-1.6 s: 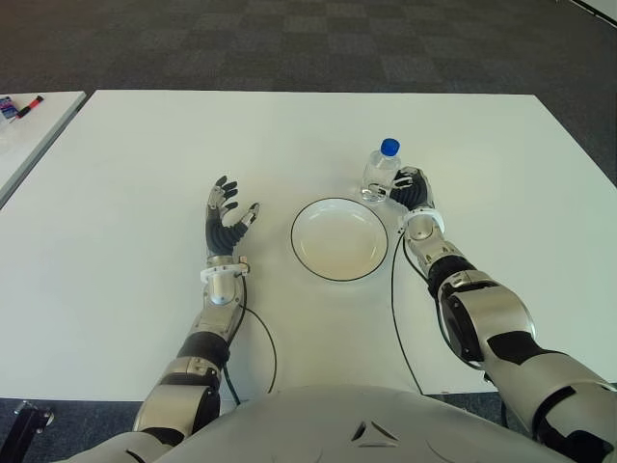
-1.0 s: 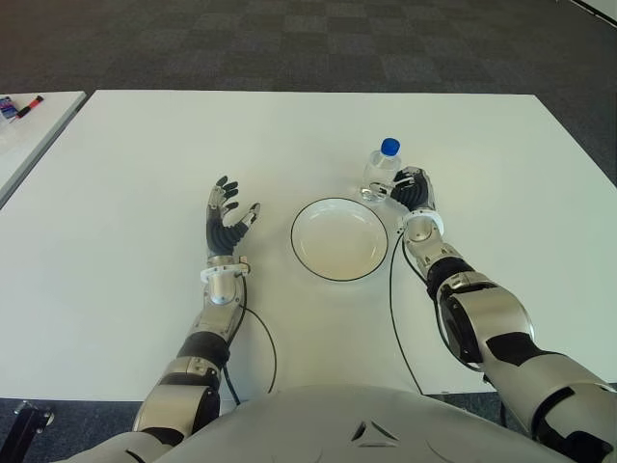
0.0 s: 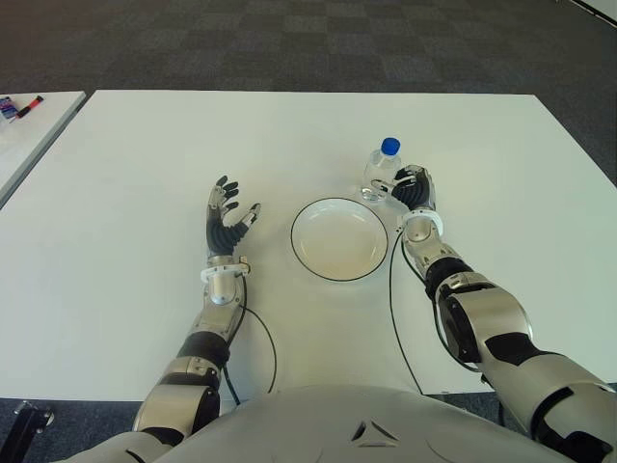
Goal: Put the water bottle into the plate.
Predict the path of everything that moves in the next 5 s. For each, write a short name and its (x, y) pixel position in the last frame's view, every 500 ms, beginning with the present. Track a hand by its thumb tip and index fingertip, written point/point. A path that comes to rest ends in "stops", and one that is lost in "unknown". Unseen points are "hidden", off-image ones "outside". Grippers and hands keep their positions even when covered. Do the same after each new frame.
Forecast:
right robot hand: (372, 181)/(396, 178) (371, 181)/(395, 178) (370, 180)/(394, 175) (370, 176)/(397, 163) (370, 173)/(397, 161) (369, 173)/(397, 161) (367, 171)/(395, 159) (364, 169)/(392, 156) (361, 165)/(388, 152) (357, 164)/(383, 151) (354, 166)/(379, 151)

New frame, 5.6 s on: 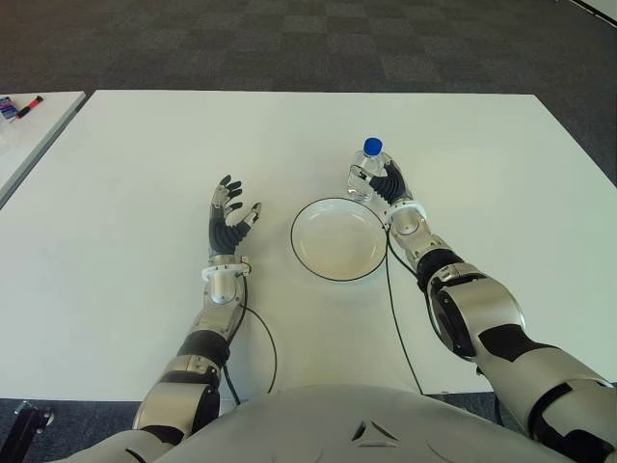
clear water bottle with blue cap: (365, 173) (364, 174) (363, 176) (365, 176) (367, 176) (369, 176) (374, 176) (376, 173) (377, 168) (378, 164) (379, 160)
right robot hand: (351, 168)/(376, 152) (348, 174)/(374, 156) (345, 180)/(372, 160) (347, 180)/(373, 160) (348, 179)/(374, 160) (351, 178)/(377, 160) (357, 174)/(383, 159) (358, 171)/(386, 156) (359, 166)/(387, 150) (360, 162)/(388, 146) (361, 160)/(389, 141)

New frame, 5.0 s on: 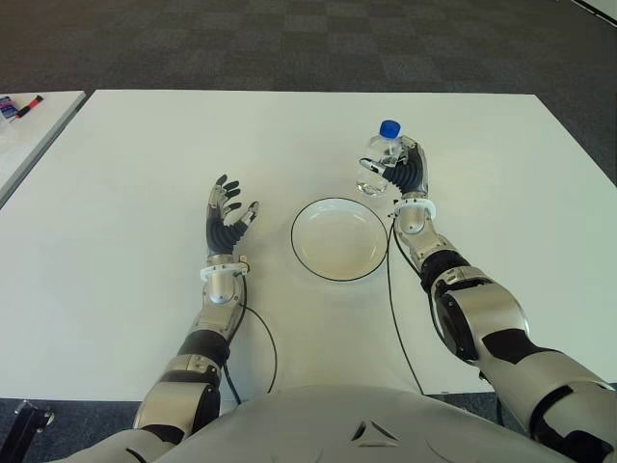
clear water bottle with blue cap: (379, 160) (377, 156) (372, 164) (366, 177) (363, 187) (358, 207) (355, 208) (356, 216) stops
left robot hand: (257, 203)/(226, 176) (259, 203)/(229, 176) (259, 203)/(230, 176) (259, 204)/(230, 176) (261, 205)/(233, 177) (263, 205)/(235, 177) (265, 205)/(238, 177) stops
right robot hand: (361, 160)/(389, 141) (357, 159)/(387, 136) (354, 168)/(384, 141) (350, 182)/(379, 151) (347, 193)/(375, 158) (342, 213)/(369, 179) (340, 215)/(367, 180) (339, 222)/(365, 187) stops

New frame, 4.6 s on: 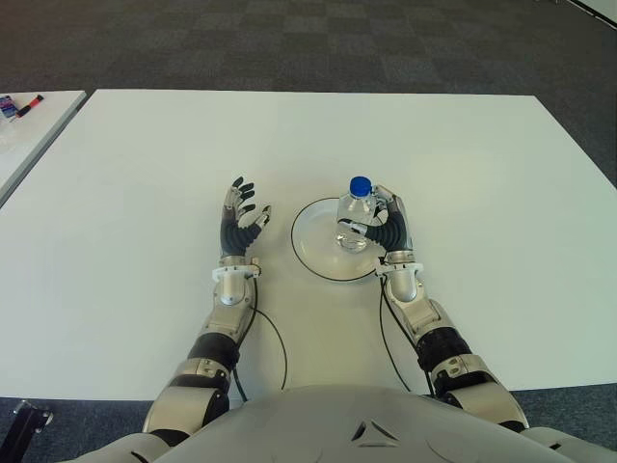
right robot hand: (339, 222)/(365, 188) (339, 221)/(365, 187) (341, 220)/(363, 184) (343, 219)/(358, 180) (344, 218)/(355, 176) (346, 217)/(357, 174) (347, 216)/(359, 173) (348, 215)/(359, 173) (355, 211)/(366, 168) (363, 206)/(376, 162) (370, 203)/(381, 159)

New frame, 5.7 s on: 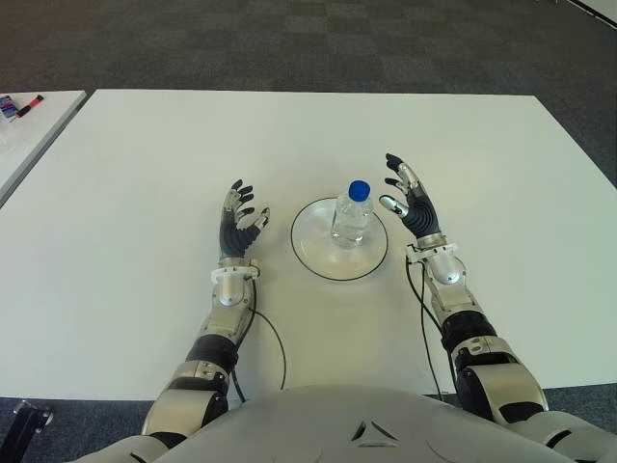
right robot hand: (381, 199)/(387, 154) (390, 194)/(405, 156) (400, 188)/(421, 161) (407, 184)/(420, 172) (406, 181)/(413, 178) (403, 181)/(407, 180) (400, 184)/(403, 182) (397, 186)/(398, 183) (393, 190)/(395, 187) (390, 194)/(392, 190) (391, 198)/(393, 194)

